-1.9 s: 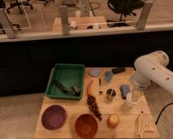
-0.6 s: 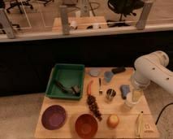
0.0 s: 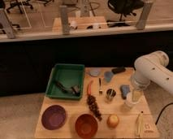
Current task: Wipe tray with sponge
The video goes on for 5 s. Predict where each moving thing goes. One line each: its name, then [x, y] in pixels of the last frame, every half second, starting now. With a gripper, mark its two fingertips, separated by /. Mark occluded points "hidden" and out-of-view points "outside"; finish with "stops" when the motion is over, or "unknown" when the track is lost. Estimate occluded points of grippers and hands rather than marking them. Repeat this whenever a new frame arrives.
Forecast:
blue sponge: [125, 92] [125, 92] [125, 92] [125, 92] [125, 92] [125, 92] [125, 92] [125, 92] [125, 92] [124, 91] [123, 87]
robot's right gripper: [133, 102]/[127, 82] [135, 100]/[129, 81] [140, 93]/[128, 77] [137, 89]/[122, 78] [136, 91]/[120, 82] [138, 94]/[121, 85] [135, 94]/[119, 86] [131, 96]/[116, 89] [128, 98]/[116, 92] [123, 96]/[120, 94] [122, 92]/[121, 92]

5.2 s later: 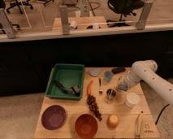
blue sponge: [123, 84] [118, 73] [106, 72] [100, 77] [91, 76] [90, 76] [87, 75] [77, 71] [70, 71] [66, 74] [64, 75]
robot's right gripper: [122, 88]/[121, 87] [118, 77]/[117, 77] [104, 77]/[103, 77] [100, 82]/[99, 81] [89, 81]/[88, 81] [89, 81]/[88, 81] [87, 80]/[86, 80] [75, 73]/[74, 73] [68, 74]/[67, 74] [64, 78]/[63, 78] [64, 78]/[63, 78]

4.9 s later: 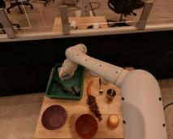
blue sponge: [65, 74] [64, 77] [65, 83] [65, 83] [66, 81] [69, 80] [72, 79] [67, 76] [66, 78] [69, 79] [71, 76]
robot's right gripper: [64, 78]/[63, 78] [63, 81]/[62, 81] [63, 87]/[62, 87] [63, 87]/[62, 87] [66, 85]/[65, 85] [69, 85]/[68, 85] [73, 83]/[72, 83] [67, 80]/[66, 80] [65, 82]/[64, 82] [69, 83]/[68, 83] [71, 81]/[70, 81]

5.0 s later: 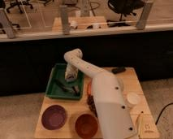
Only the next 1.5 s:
blue sponge: [71, 76] [67, 76] [68, 78] [72, 78]
robot's right gripper: [71, 81]/[70, 81] [67, 79]/[66, 79] [68, 82]/[67, 82] [72, 82]/[71, 82]

